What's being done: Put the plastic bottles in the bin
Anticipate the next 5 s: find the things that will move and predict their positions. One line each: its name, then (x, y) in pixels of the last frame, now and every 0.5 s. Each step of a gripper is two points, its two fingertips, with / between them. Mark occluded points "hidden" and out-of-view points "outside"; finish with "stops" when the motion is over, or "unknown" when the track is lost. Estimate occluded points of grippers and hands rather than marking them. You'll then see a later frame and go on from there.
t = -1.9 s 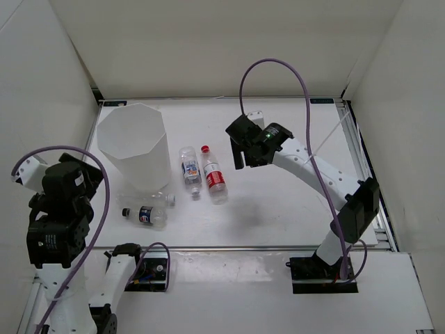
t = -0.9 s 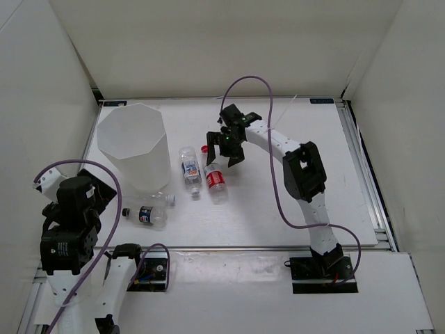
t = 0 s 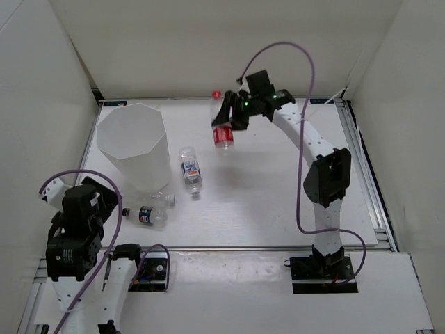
red-label bottle with red cap: (221, 125) (152, 86) (138, 121) (138, 149) (137, 161) (136, 167) stops
blue-and-orange-label bottle: (191, 171) (191, 171) (191, 171) (190, 171) (189, 172) (192, 173) (208, 140) (162, 79) (150, 119) (142, 149) (140, 150)
robot's left gripper: (91, 215)/(110, 191) (111, 220)/(123, 196) (126, 224)/(135, 199) (128, 227)/(135, 202) (125, 227)/(131, 202) (124, 227)/(132, 202) (130, 228)/(129, 204) (135, 222)/(136, 199) (139, 217)/(144, 194) (146, 220)/(147, 197) (153, 221)/(152, 207)
robot's right gripper: (212, 125)/(223, 130) (146, 84)/(156, 82) (140, 96)/(162, 91) (207, 107)/(226, 113) (183, 155)/(201, 161) (183, 170)/(197, 176) (208, 147)/(216, 153) (157, 81)/(164, 83) (146, 105)/(169, 101) (220, 46)/(247, 43) (229, 88)/(258, 83)

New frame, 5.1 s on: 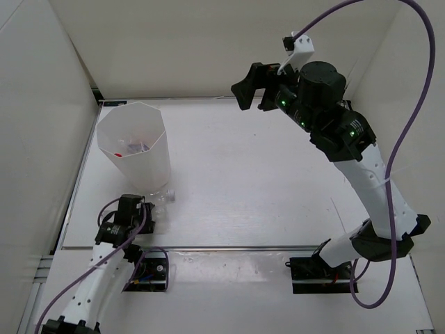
dark-label bottle with black cap: (146, 213) (106, 149) (115, 109) (133, 141) (137, 153) stops
clear unlabelled bottle: (145, 198) (145, 200) (145, 200) (145, 200) (145, 200) (145, 200) (145, 200) (145, 200) (150, 207) (115, 150) (125, 129)
robot's left gripper: (153, 220)/(152, 206) (118, 155)/(118, 140) (116, 139)/(127, 115) (130, 214)/(128, 192) (141, 215)/(137, 194) (143, 210)/(139, 190) (137, 208)/(133, 188) (134, 201)/(135, 187) (139, 208)/(141, 196) (100, 154)/(108, 143) (87, 115)/(104, 94)
robot's right gripper: (233, 87)/(262, 82) (234, 102)/(261, 100) (237, 107)/(264, 104) (242, 118)/(269, 116) (243, 125)/(270, 122) (250, 132)/(277, 128) (247, 136)/(274, 131) (249, 138)/(275, 133) (249, 146)/(275, 143) (248, 147)/(274, 145) (243, 145)/(268, 144)

